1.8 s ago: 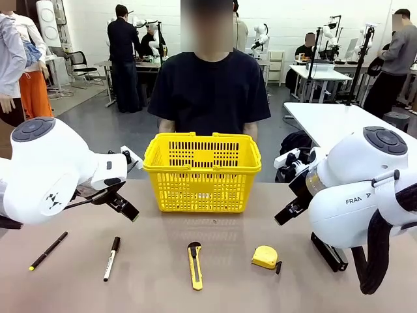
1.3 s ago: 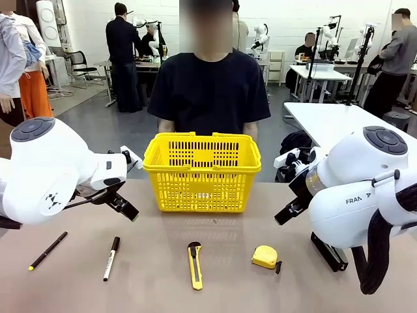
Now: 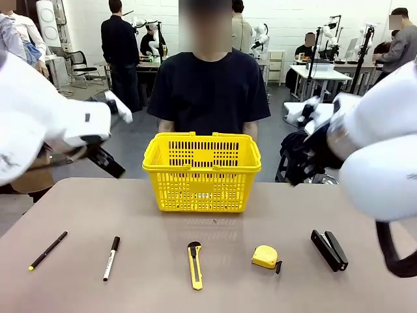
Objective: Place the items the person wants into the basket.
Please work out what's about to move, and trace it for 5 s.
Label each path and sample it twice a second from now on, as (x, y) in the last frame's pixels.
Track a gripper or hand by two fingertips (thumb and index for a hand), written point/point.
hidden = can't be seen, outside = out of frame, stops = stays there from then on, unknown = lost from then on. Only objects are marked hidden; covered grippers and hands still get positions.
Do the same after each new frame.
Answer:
hand on the left: outside outside outside outside outside outside outside outside (143, 85)/(141, 93) (138, 79)/(136, 88) (122, 143)/(116, 158)
robot's left gripper: (122, 173)/(100, 153) (107, 133)/(82, 111) (108, 133)/(82, 111) (108, 133)/(82, 111) (107, 135)/(83, 113) (50, 103)/(44, 97) outside outside outside stops
robot's right gripper: (317, 163)/(291, 180) (338, 115)/(306, 133) (338, 115)/(306, 134) (338, 114)/(306, 133) (336, 116)/(306, 134) (369, 117)/(361, 120) outside outside outside outside outside

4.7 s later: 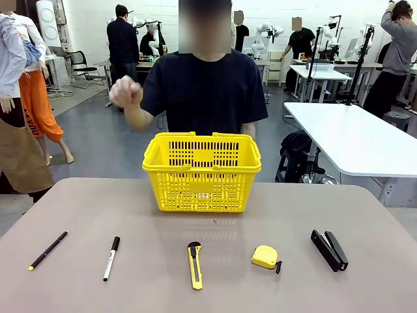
hand on the left: (136, 88)/(130, 97) (113, 179)/(108, 199) (118, 170)/(113, 195) (114, 166)/(112, 191) (113, 167)/(112, 192) (117, 163)/(116, 188) (119, 159)/(117, 184) (120, 155)/(118, 180) (121, 151)/(118, 175) stops
robot's left gripper: outside outside outside outside outside (39, 153)/(3, 144) (73, 188)/(37, 181) (82, 192)/(48, 186) (82, 193)/(47, 187) (103, 221)/(69, 215) (123, 248)/(89, 245)

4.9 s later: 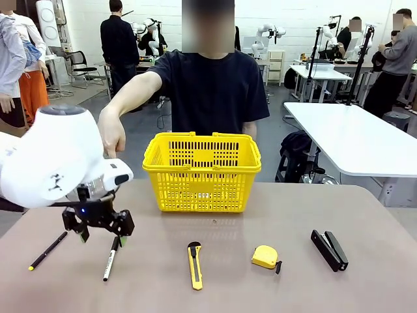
white marker with black cap: (111, 259) (111, 259) (111, 259) (111, 259) (113, 259) (110, 261) (81, 223) (59, 192) (59, 192) (70, 183) (125, 139)
hand on the left: (121, 150)/(116, 174) (120, 151)/(116, 175) (120, 150)/(116, 174) (119, 148)/(117, 171) (120, 147)/(118, 171) (116, 139)/(111, 146) outside outside outside outside outside
robot's left gripper: (122, 243)/(88, 239) (125, 255)/(92, 253) (124, 260)/(96, 257) (120, 262)/(103, 260) (118, 261)/(112, 260) (114, 262)/(110, 262) (74, 226)/(70, 224) (61, 193)/(56, 191) (59, 195)/(55, 194) (60, 194)/(56, 193) (117, 143)/(115, 141)

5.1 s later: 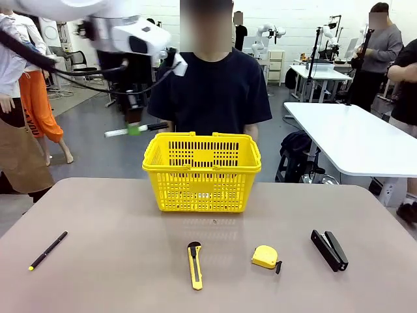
white marker with black cap: (136, 130) (175, 132) (177, 138) (179, 138) (181, 139) (187, 143) (192, 160) (195, 171) (196, 180) (197, 189) (197, 196)
robot's left gripper: (129, 135)/(128, 133) (171, 135)/(171, 132) (174, 140)/(174, 138) (175, 140)/(176, 138) (177, 139)/(177, 138) (185, 146)/(185, 145) (190, 161)/(190, 159) (191, 173)/(192, 172) (190, 178)/(193, 169) stops

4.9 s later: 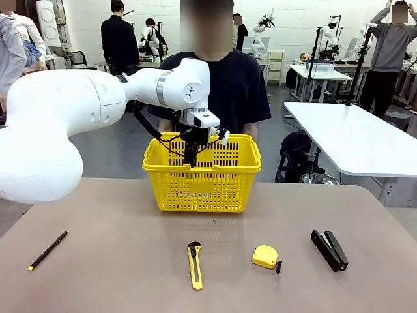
robot's left gripper: (190, 178)/(193, 167) (185, 166)/(189, 156) (147, 113)/(152, 102) (73, 132)/(77, 117) (72, 149)/(74, 135) (74, 148)/(75, 135) (74, 148)/(75, 135) (36, 122)/(45, 105) outside outside outside

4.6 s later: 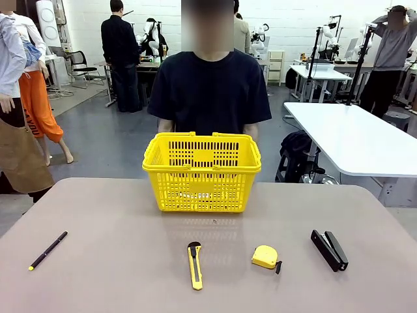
hand on the left: outside outside (180, 130)/(176, 135) (134, 96)/(128, 102) (65, 119)/(55, 124) (67, 159)/(53, 181) (69, 156)/(57, 179) (66, 155)/(54, 180) (67, 157)/(57, 181) (72, 157)/(63, 180) (78, 153)/(69, 176)

